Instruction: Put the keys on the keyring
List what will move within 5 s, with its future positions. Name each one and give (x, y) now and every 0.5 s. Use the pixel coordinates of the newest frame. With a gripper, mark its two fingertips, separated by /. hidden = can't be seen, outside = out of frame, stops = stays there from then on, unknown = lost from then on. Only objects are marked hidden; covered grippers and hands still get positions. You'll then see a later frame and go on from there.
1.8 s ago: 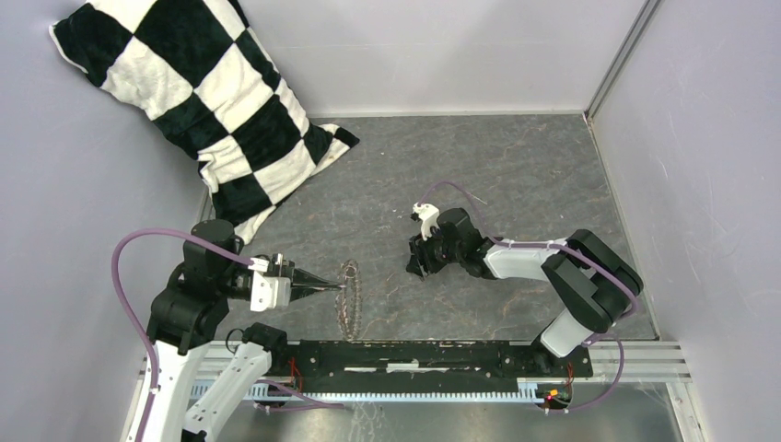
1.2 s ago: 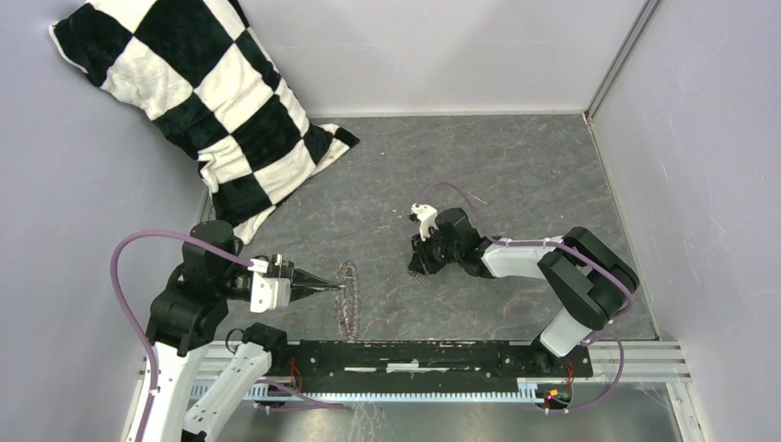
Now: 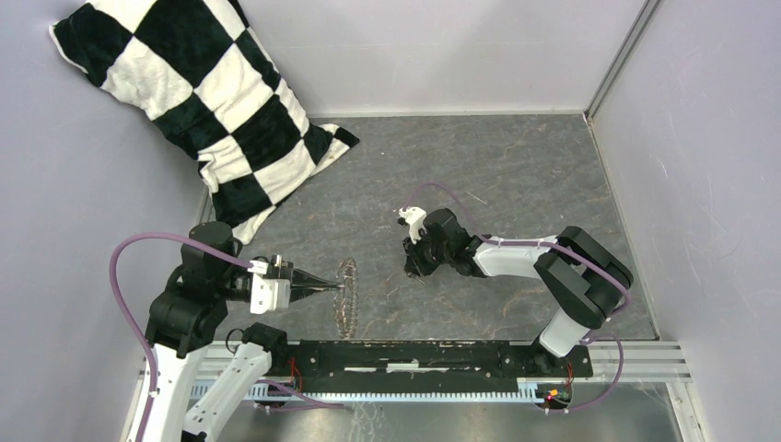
large metal keyring disc: (347, 299) (348, 303) (355, 311) (355, 308) (353, 314) (354, 314) (350, 317) stops
key with red tag: (412, 274) (406, 258) (393, 261) (378, 277) (368, 289) (371, 288) (363, 299) stops
robot's left gripper: (341, 285)/(341, 285) (341, 287)/(341, 287) (349, 297)/(349, 297) (350, 296)/(350, 296) (348, 300)/(348, 300) (347, 300)/(347, 300) (344, 304)/(344, 304) stops
robot's right gripper: (406, 268)/(408, 266) (407, 261)/(407, 261) (391, 264)/(391, 264) (374, 278)/(374, 278) (362, 288)/(362, 288) (366, 287)/(366, 287) (357, 299)/(357, 299) (354, 307)/(354, 307) (355, 304)/(355, 304) stops

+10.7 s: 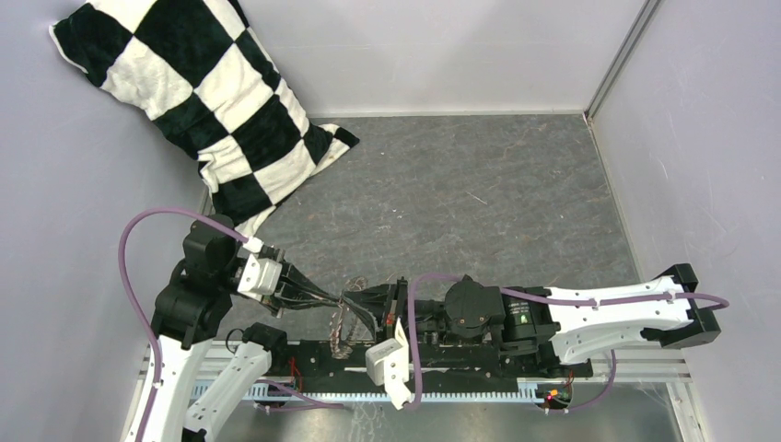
robot's right gripper: (340, 298)/(340, 298) (334, 297)/(334, 297) (332, 299)/(331, 289) (334, 299)/(333, 277) (334, 295)/(330, 274) (328, 295)/(323, 277) (330, 302)/(322, 281) (325, 307)/(314, 285) (325, 309)/(313, 287) (324, 306)/(311, 284) (322, 295)/(311, 271)

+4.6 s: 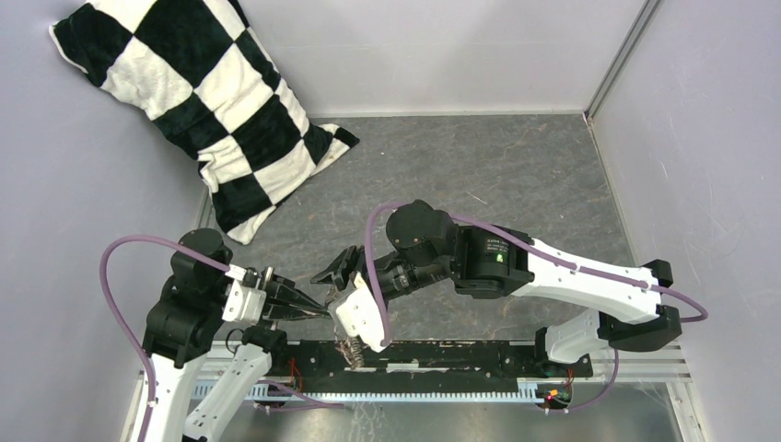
large metal keyring disc: (345, 327) (354, 302) (363, 276) (355, 285) (347, 289) (348, 286) (361, 304) stops
key with red tag: hidden hidden (371, 302) hidden hidden (338, 282) (348, 275) (351, 269) stops
robot's left gripper: (337, 314)/(337, 314) (341, 301)/(341, 301) (351, 274)/(351, 274) (349, 273)/(349, 273) (348, 273)/(348, 273) (347, 273)/(347, 273) (346, 271)/(346, 271) (350, 239)/(350, 241) (336, 207)/(341, 215) (317, 218)/(322, 226) (316, 225)/(321, 233)
robot's right gripper: (324, 306)/(311, 284) (323, 290)/(313, 265) (331, 261)/(325, 234) (332, 263)/(325, 233) (337, 262)/(332, 232) (340, 251)/(338, 237) (342, 241)/(342, 231) (357, 245)/(359, 218) (385, 290)/(395, 253) (373, 301)/(384, 269) (378, 279)/(378, 279)

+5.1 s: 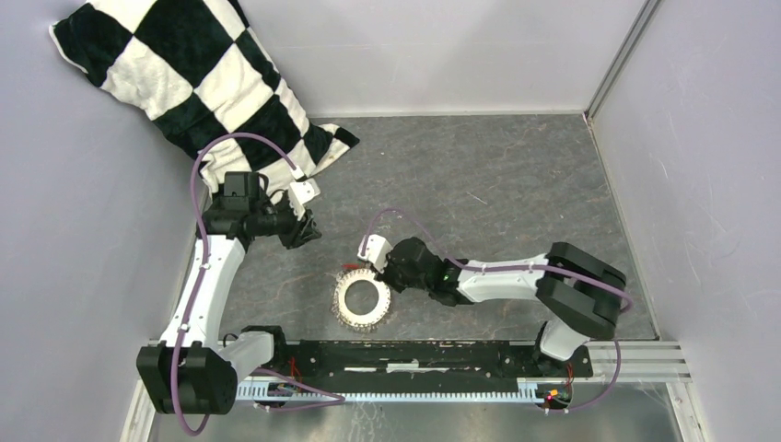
large metal keyring disc: (362, 299) (371, 274) (353, 255) (357, 257) (353, 254) (340, 251) (345, 247) (353, 239) (367, 235) (374, 227) (372, 224)
key with red tag: (353, 267) hidden (372, 247) hidden hidden hidden hidden (369, 241) (374, 239) (376, 231) (372, 229)
robot's left gripper: (316, 226)/(321, 234) (321, 239)/(324, 247) (332, 238)/(336, 265) (334, 225)/(337, 263) (348, 233)/(356, 264) (332, 221)/(351, 250) (348, 240)/(349, 242) (356, 237)/(356, 237) (363, 231)/(363, 231) (359, 224)/(359, 224) (358, 216)/(358, 216)
robot's right gripper: (378, 272)/(378, 272) (373, 256)/(373, 256) (365, 232)/(365, 232) (360, 230)/(360, 230) (351, 229)/(351, 229) (346, 227)/(346, 227) (342, 232)/(342, 231) (356, 239)/(382, 197) (444, 237)/(471, 186) (412, 253)/(424, 213) (382, 253)/(388, 230)

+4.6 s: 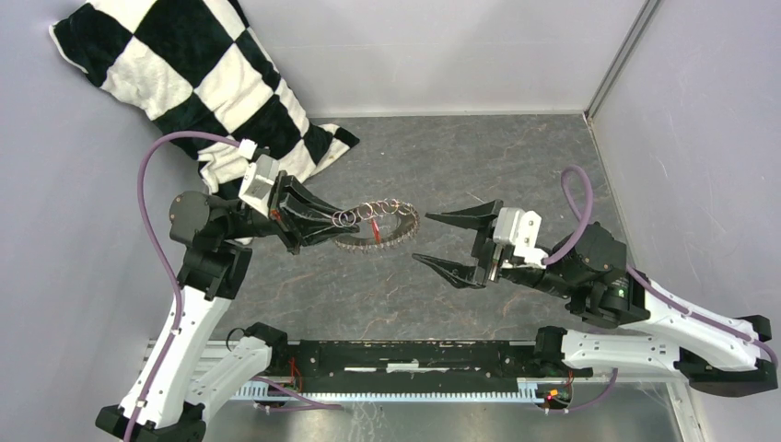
large metal keyring disc: (375, 226) (372, 223) (369, 231) (366, 245) (360, 265) (356, 276) (361, 278) (361, 283) (356, 291) (352, 298) (349, 300)
key with red tag: (376, 230) (371, 229) (368, 239) (366, 256) (360, 278) (355, 290) (363, 291) (367, 294) (369, 298) (370, 303) (366, 310)
robot's left gripper: (359, 223)/(359, 223) (357, 217)/(357, 217) (354, 223)/(354, 223) (354, 231)/(354, 231) (344, 265)/(344, 265) (341, 275)/(341, 275) (343, 283)/(343, 283) (351, 283)/(351, 283) (343, 304)/(343, 304) stops
robot's right gripper: (412, 252)/(424, 215) (376, 253)/(383, 231) (372, 245)/(380, 224) (437, 237)/(454, 204) (406, 251)/(426, 207) (404, 290)/(407, 241) (418, 276)/(426, 224) (411, 234)/(434, 193) (386, 235)/(404, 207) (393, 235)/(414, 211) (396, 230)/(420, 206)

